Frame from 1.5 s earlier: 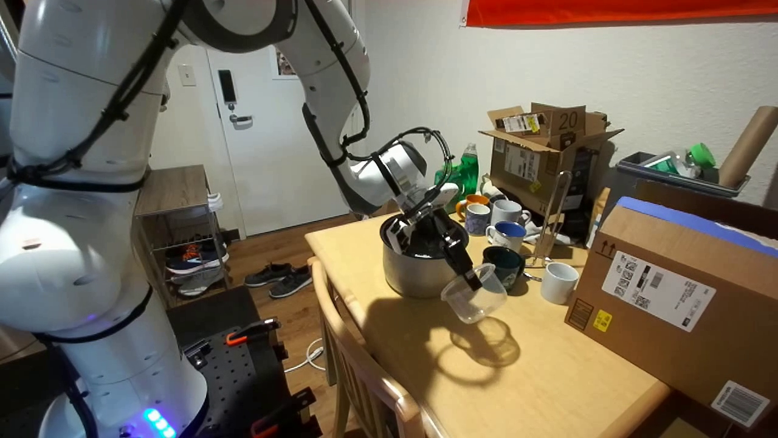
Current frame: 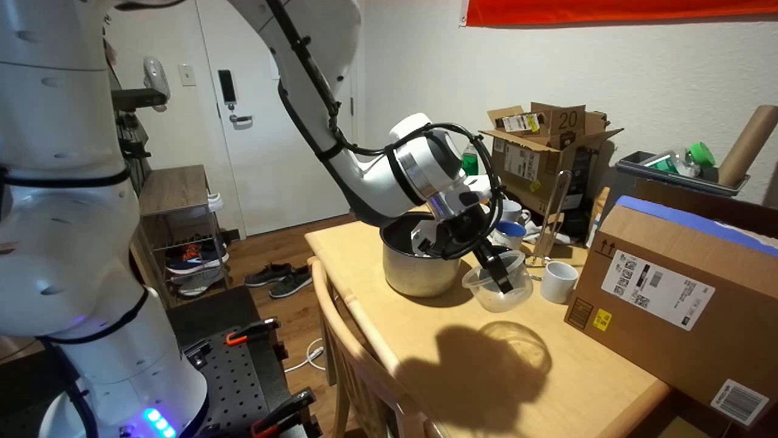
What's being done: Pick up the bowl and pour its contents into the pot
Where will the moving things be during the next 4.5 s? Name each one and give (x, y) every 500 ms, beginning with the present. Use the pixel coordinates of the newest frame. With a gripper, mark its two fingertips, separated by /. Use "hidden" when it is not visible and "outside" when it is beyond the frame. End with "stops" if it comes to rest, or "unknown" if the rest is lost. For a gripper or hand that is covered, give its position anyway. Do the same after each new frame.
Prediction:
clear plastic bowl: (498, 281) (496, 284) (493, 287) (485, 293) (485, 298) (487, 305) (491, 312) (494, 319) (500, 326) (497, 326)
gripper: (507, 289)/(507, 288) (506, 289)/(505, 289) (504, 300)/(503, 299) (495, 313)/(495, 311) (492, 316)/(492, 315) (496, 327)/(495, 326) (498, 332)/(497, 330) (500, 337)/(499, 335) (505, 347)/(500, 330) (517, 354)/(505, 319)

